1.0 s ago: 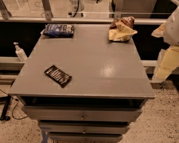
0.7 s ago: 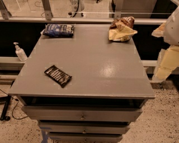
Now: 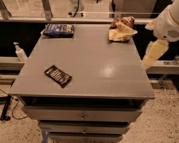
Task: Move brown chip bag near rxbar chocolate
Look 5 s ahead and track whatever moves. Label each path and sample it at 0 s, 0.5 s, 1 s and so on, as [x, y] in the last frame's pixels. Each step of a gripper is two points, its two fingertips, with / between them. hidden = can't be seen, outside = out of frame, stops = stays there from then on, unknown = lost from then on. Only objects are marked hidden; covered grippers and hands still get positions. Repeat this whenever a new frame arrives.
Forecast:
brown chip bag: [122, 29] [122, 29] [122, 29] [122, 29] [122, 29] [122, 29] [122, 29] [122, 29] [121, 29] [113, 33] [104, 40]
robot gripper with yellow fingers: [144, 67]/[146, 27] [135, 51]/[143, 18] [129, 41]/[140, 15] [122, 37]/[134, 17] [118, 33]/[129, 18] [117, 33]/[126, 21] [119, 32]/[123, 24] [120, 27]/[121, 25] [119, 26]/[120, 23] [113, 29]/[114, 26] [107, 35]/[108, 32]

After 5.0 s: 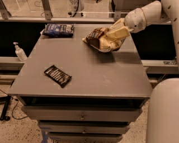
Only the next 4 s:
brown chip bag: [104, 40] [102, 49] [96, 60] [91, 68] [91, 70] [90, 71] [91, 72] stops
robot gripper with yellow fingers: [107, 35]/[108, 32] [106, 43]/[107, 39] [102, 57]/[101, 54] [98, 69]/[95, 66] [97, 72]/[95, 69] [98, 74]/[96, 70] [106, 78]/[94, 61] [120, 76]/[99, 44] [136, 60]/[121, 21]

